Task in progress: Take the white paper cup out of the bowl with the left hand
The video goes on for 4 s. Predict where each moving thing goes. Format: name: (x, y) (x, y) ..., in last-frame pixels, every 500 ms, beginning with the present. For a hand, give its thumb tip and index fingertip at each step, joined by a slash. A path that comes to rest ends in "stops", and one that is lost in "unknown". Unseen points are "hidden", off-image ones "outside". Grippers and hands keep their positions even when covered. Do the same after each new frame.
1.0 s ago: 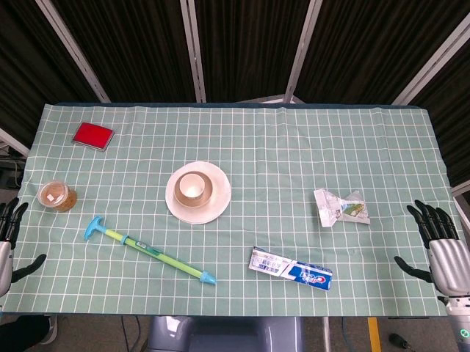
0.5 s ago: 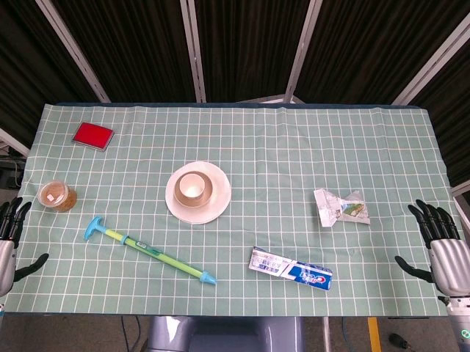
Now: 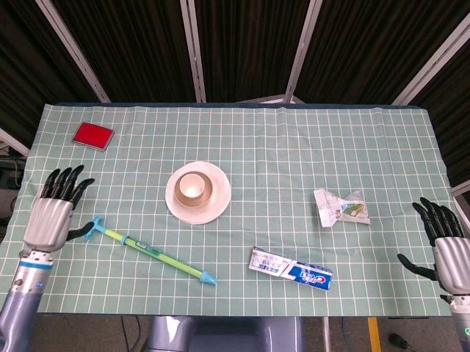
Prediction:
white paper cup: (192, 186) (192, 186) (192, 186) (192, 186) (189, 183) (155, 174) (135, 181) (127, 186) (126, 186)
left hand: (93, 224)/(94, 180) (143, 204)/(149, 176) (174, 201)/(180, 182) (192, 199)/(198, 187) (189, 199)/(192, 191) (145, 191)/(147, 183) (126, 196)/(127, 189) (122, 199)/(124, 186) (119, 201)/(124, 162)
right hand: (399, 255)/(413, 204) (404, 253)/(423, 200) (410, 250)/(432, 198) (416, 248)/(441, 196) (416, 248)/(441, 196) (413, 250)/(438, 198) (410, 250)/(432, 199) stops

